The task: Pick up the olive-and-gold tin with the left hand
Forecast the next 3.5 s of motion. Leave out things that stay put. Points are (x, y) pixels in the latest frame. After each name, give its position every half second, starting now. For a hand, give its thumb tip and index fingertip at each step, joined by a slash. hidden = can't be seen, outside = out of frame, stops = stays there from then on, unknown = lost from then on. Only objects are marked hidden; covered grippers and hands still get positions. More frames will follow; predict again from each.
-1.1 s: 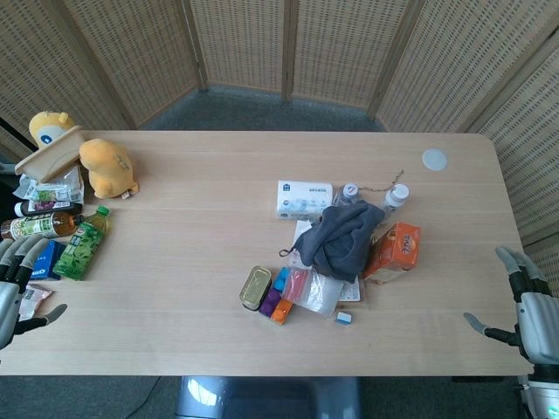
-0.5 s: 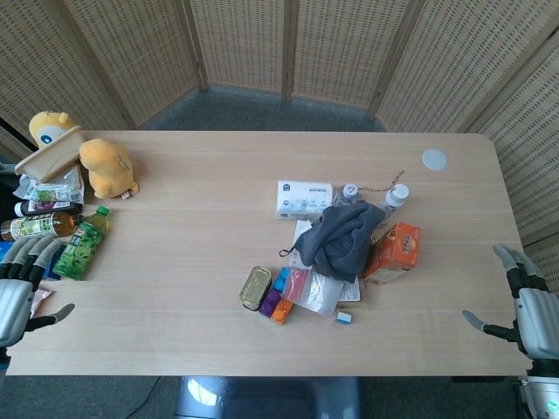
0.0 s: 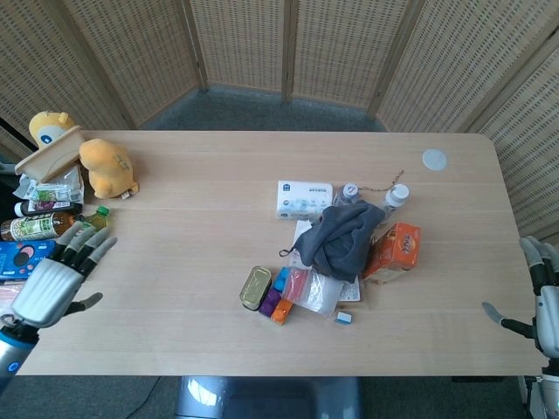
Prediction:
olive-and-gold tin: (256, 288) (256, 288) (256, 288) (256, 288) (257, 287) (259, 285) (256, 269) (233, 238)
left robot hand: (102, 295)/(117, 238) (168, 264)/(207, 244) (222, 276)/(258, 262) (245, 285)/(288, 272) (248, 290)/(288, 283) (246, 292)/(276, 292) (243, 277)/(269, 273) (219, 249)/(245, 249)
right robot hand: (483, 303)/(521, 239) (495, 299)/(541, 237) (498, 299)/(547, 237) (502, 299)/(553, 236) (503, 300)/(554, 236) (502, 300)/(554, 237) (499, 302)/(549, 237) (497, 304)/(547, 239)

